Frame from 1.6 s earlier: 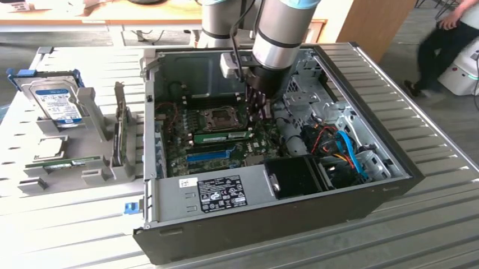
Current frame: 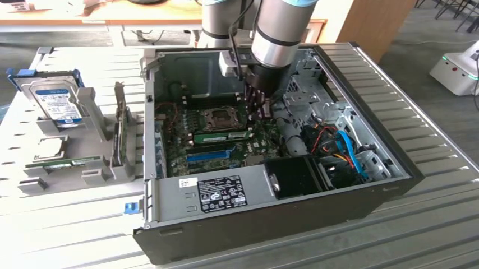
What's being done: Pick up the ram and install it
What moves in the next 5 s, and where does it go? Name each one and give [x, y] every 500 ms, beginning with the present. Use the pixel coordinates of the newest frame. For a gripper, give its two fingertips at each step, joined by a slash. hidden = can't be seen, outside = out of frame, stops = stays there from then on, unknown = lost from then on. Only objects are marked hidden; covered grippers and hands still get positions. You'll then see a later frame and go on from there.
black robot gripper: [250, 120]/[254, 120] [247, 120]/[251, 121] [244, 121]/[248, 121] [241, 121]/[245, 122] [238, 122]/[241, 122] [234, 123]/[238, 123] [232, 123]/[235, 123] [229, 123]/[232, 124] [226, 124]/[230, 125] [224, 125]/[228, 126] [221, 125]/[225, 126]

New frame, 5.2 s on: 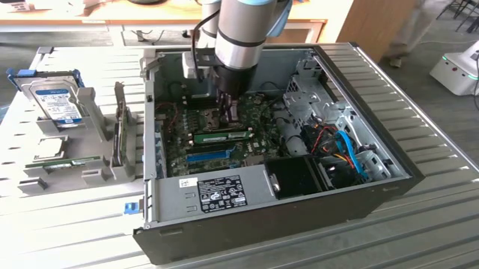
black robot gripper: [220, 125]/[224, 126] [217, 125]/[221, 126] [214, 126]/[218, 127] [211, 126]/[215, 127] [209, 127]/[213, 127] stops

